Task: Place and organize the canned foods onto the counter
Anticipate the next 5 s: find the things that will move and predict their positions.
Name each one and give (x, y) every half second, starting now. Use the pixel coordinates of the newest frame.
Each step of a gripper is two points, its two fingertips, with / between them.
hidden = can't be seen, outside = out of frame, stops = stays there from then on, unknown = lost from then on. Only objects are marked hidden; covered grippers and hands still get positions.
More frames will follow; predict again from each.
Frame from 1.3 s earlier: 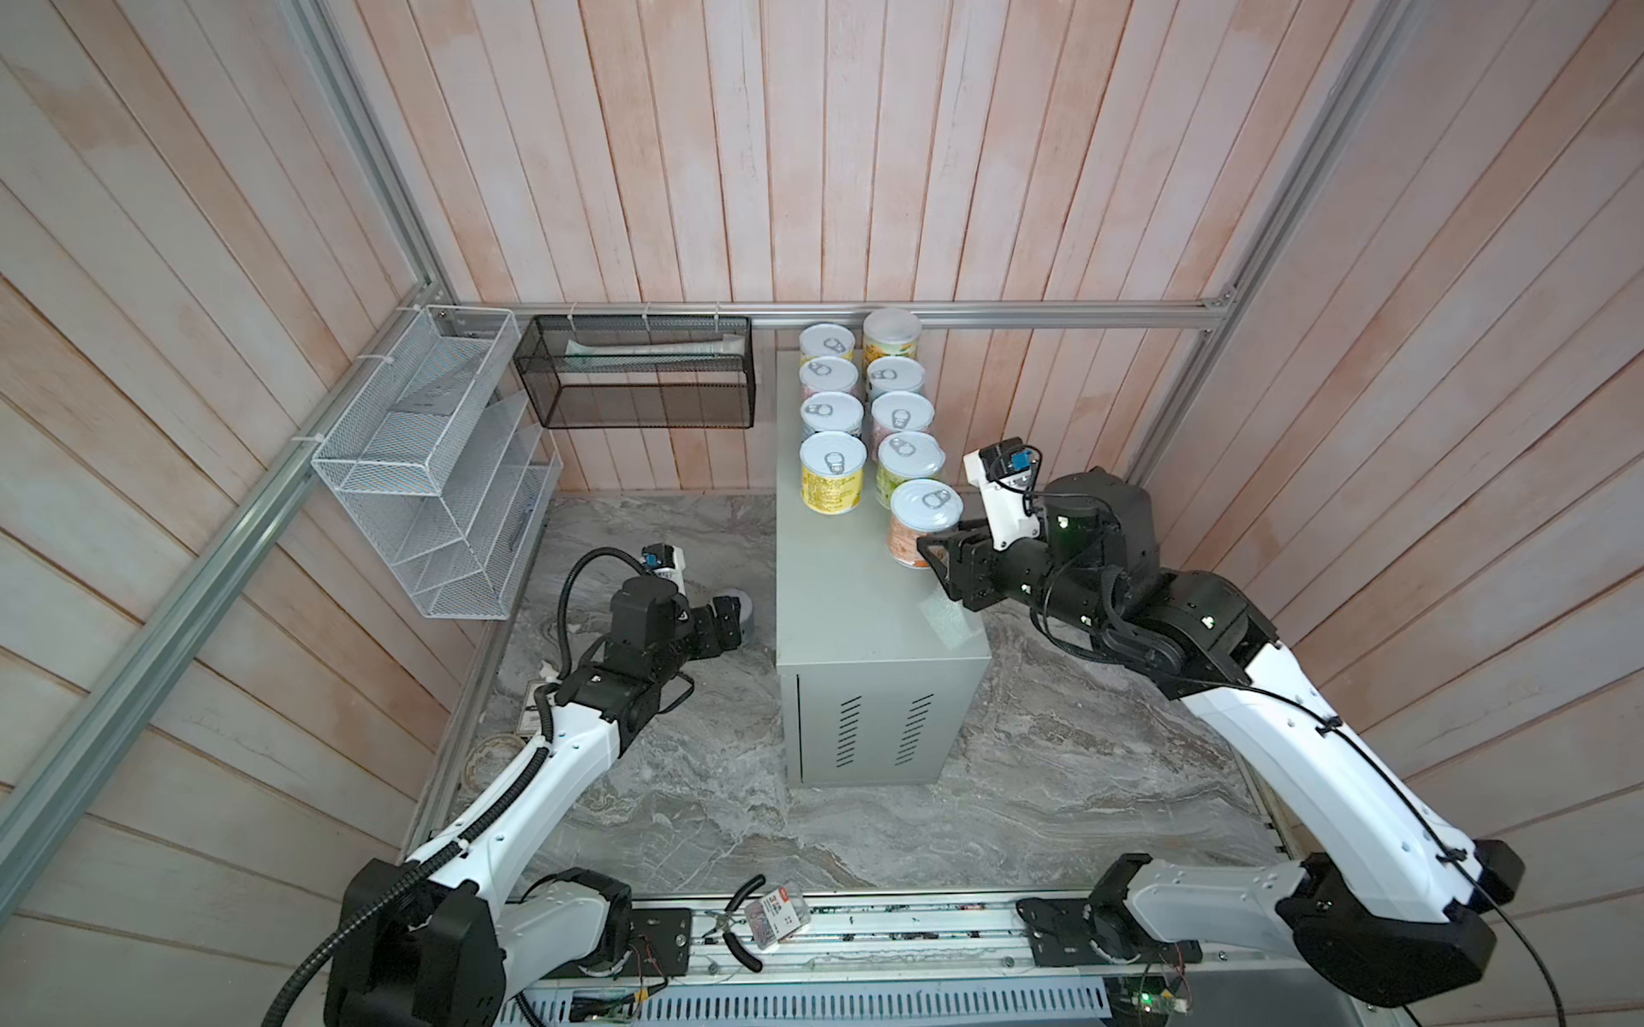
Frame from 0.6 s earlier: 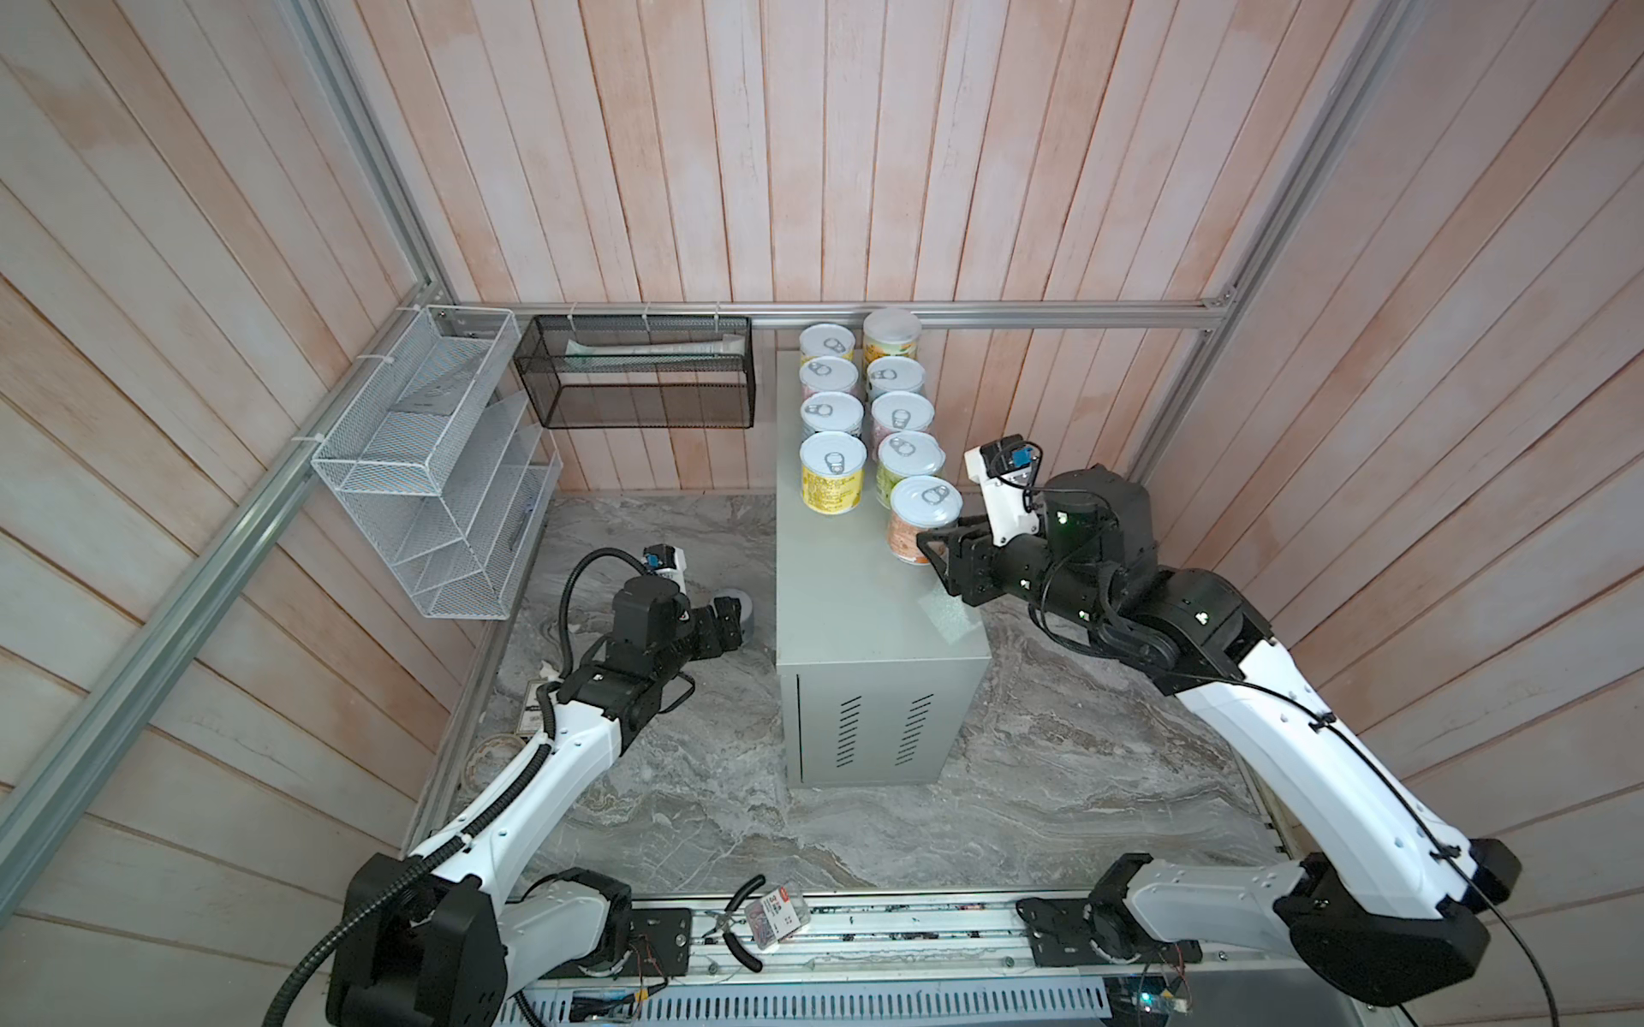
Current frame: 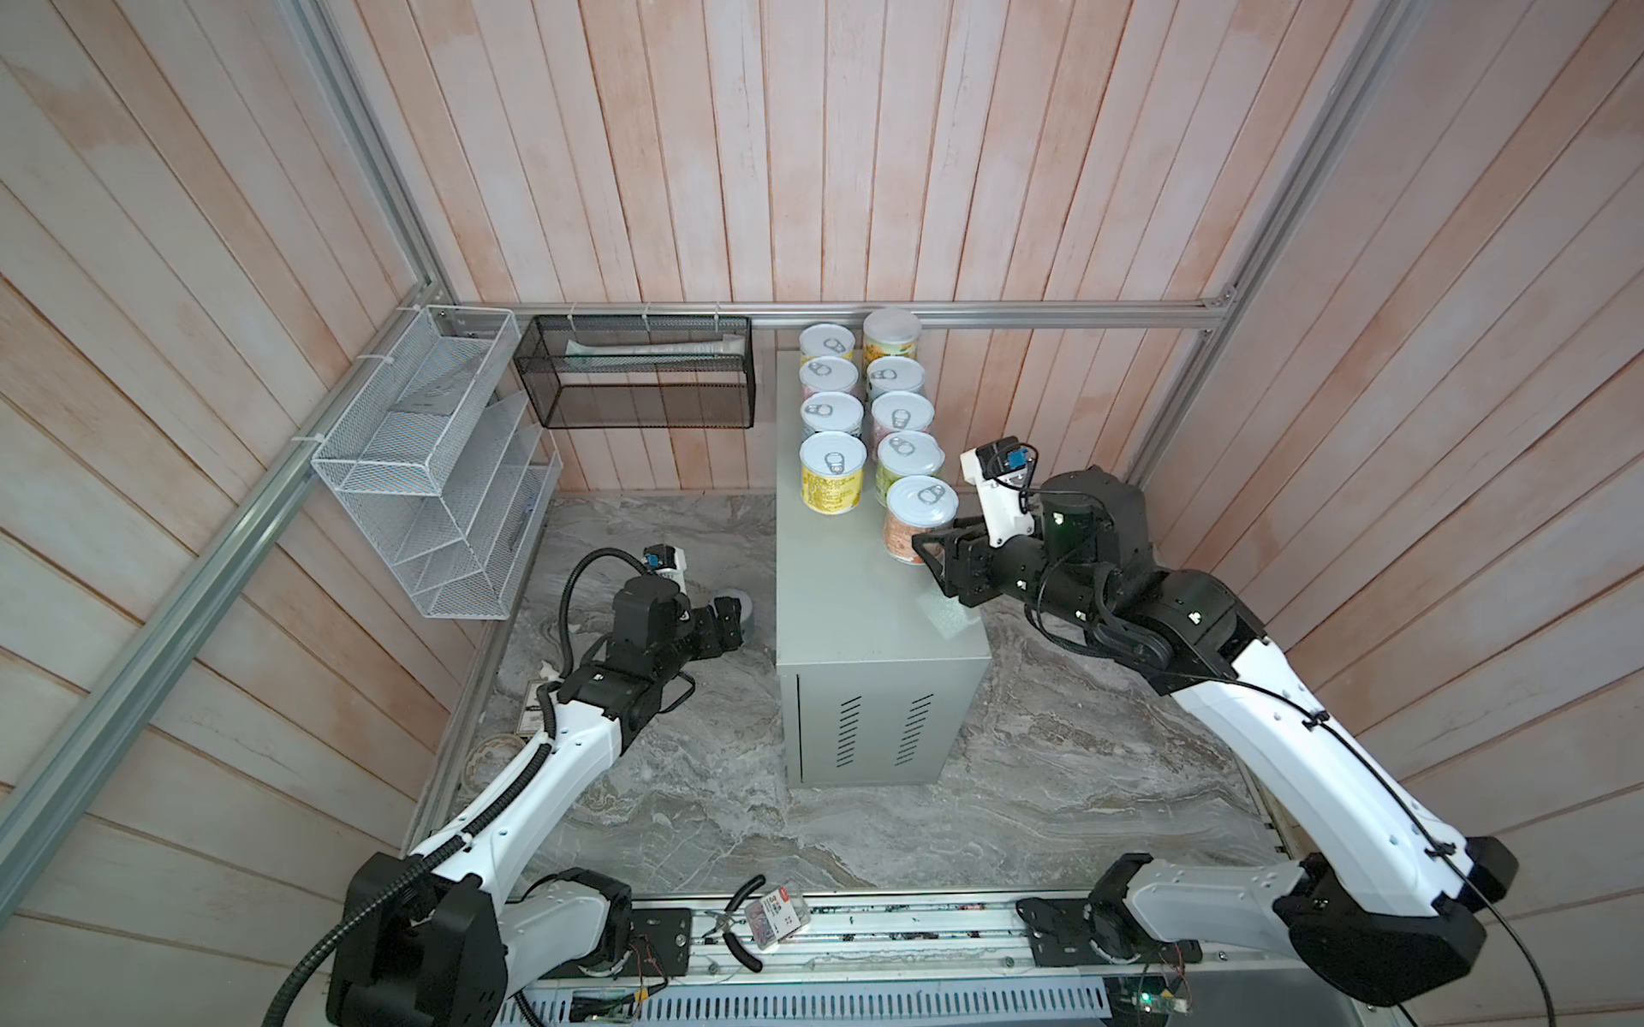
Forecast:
light blue can: (735, 611) (735, 611) (735, 611) hidden hidden hidden hidden hidden hidden (673, 565) (717, 556)
robot's left gripper: (683, 612)/(738, 604) (681, 613)/(740, 604) (685, 618)/(743, 608) (694, 616)/(751, 607) (700, 620)/(755, 612) (700, 613)/(753, 605) (706, 612)/(757, 606) (711, 614)/(751, 608) (691, 628)/(736, 622) (671, 593)/(724, 588) (682, 542)/(743, 546)
robot's right gripper: (914, 540)/(952, 527) (987, 517)/(1045, 504) (1041, 564)/(1097, 579) (1012, 574)/(1063, 588) (1002, 568)/(1048, 583) (999, 566)/(1044, 581) (998, 565)/(1043, 580) (997, 573)/(1041, 587) (996, 578)/(1041, 593) (1004, 579)/(1049, 594) (1011, 575)/(1057, 590)

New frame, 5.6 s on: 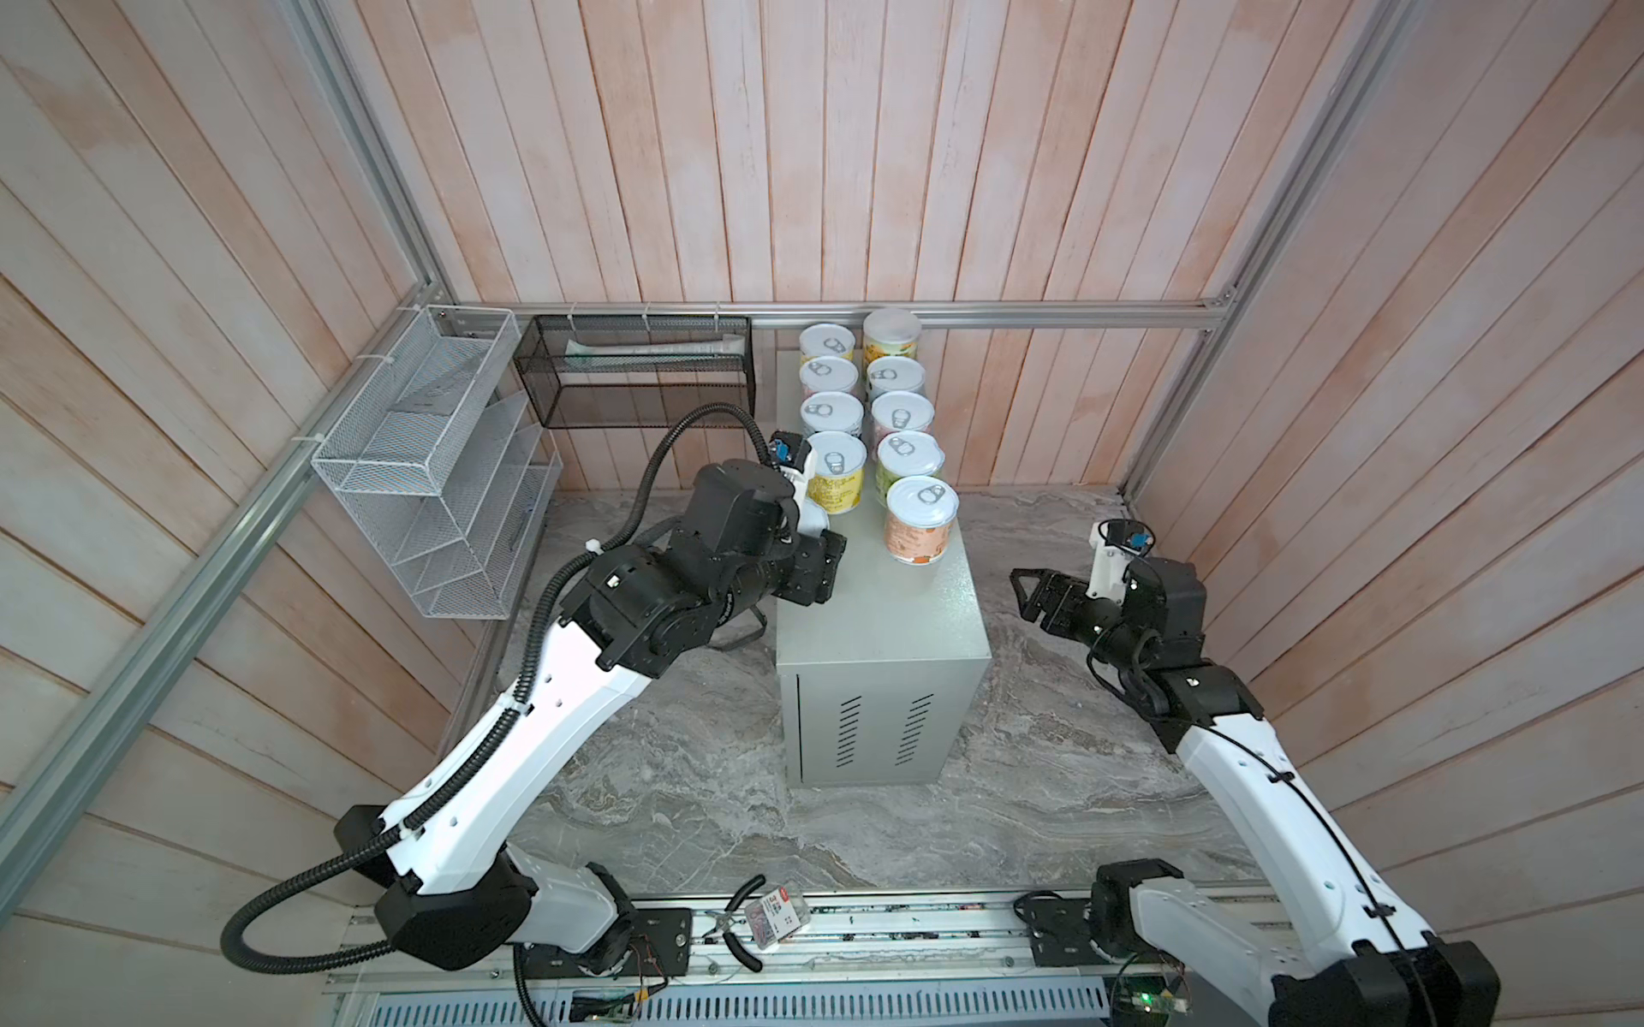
light blue can: (796, 539) (814, 539) (821, 540) (817, 542) (817, 542) (819, 540) (827, 532) (835, 524) stops
robot's left gripper: (783, 526)/(841, 544) (801, 520)/(858, 541) (803, 499)/(875, 526) (731, 495)/(793, 518) (760, 555)/(800, 574) (789, 543)/(822, 560) (798, 534)/(829, 550) (805, 535)/(835, 551) (794, 531)/(824, 546) (724, 516)/(759, 525) (663, 574)/(733, 576)

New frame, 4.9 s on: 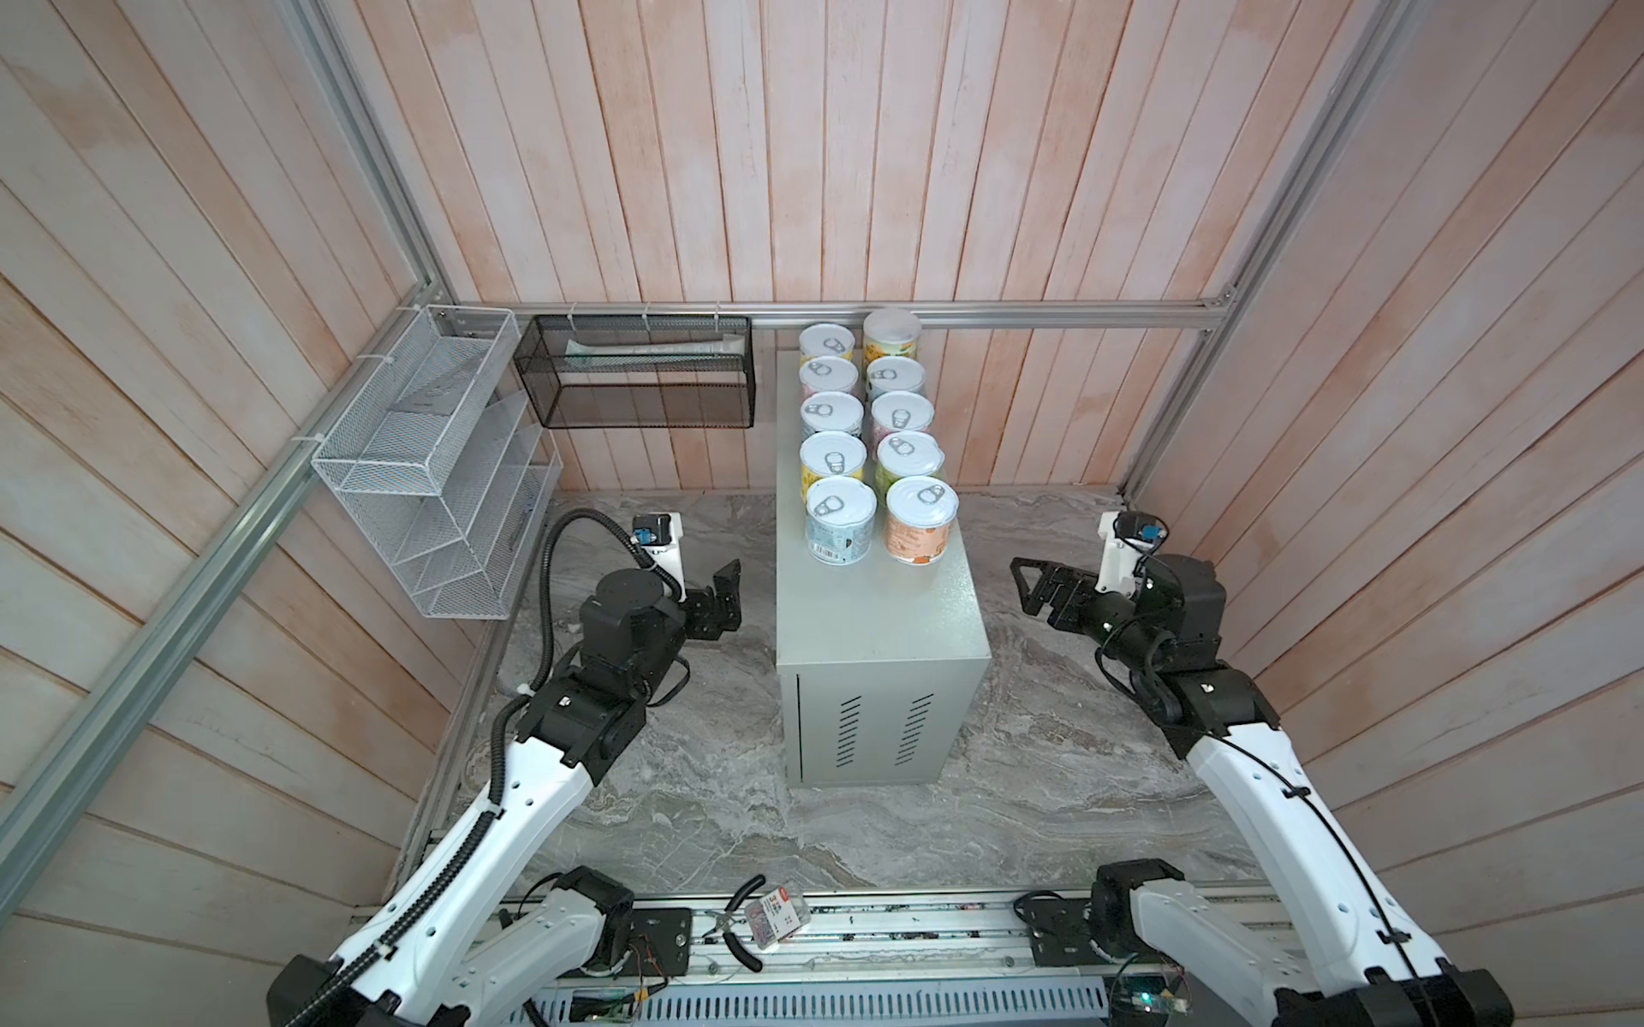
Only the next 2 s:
robot's left gripper: (673, 562)/(737, 565) (570, 610)/(641, 599) (584, 638)/(646, 628) (597, 629)/(658, 623) (600, 626)/(662, 621)
robot's right gripper: (1015, 562)/(1068, 575) (1018, 578)/(1081, 587) (1004, 605)/(1071, 606) (1041, 625)/(1108, 631) (1063, 618)/(1128, 631)

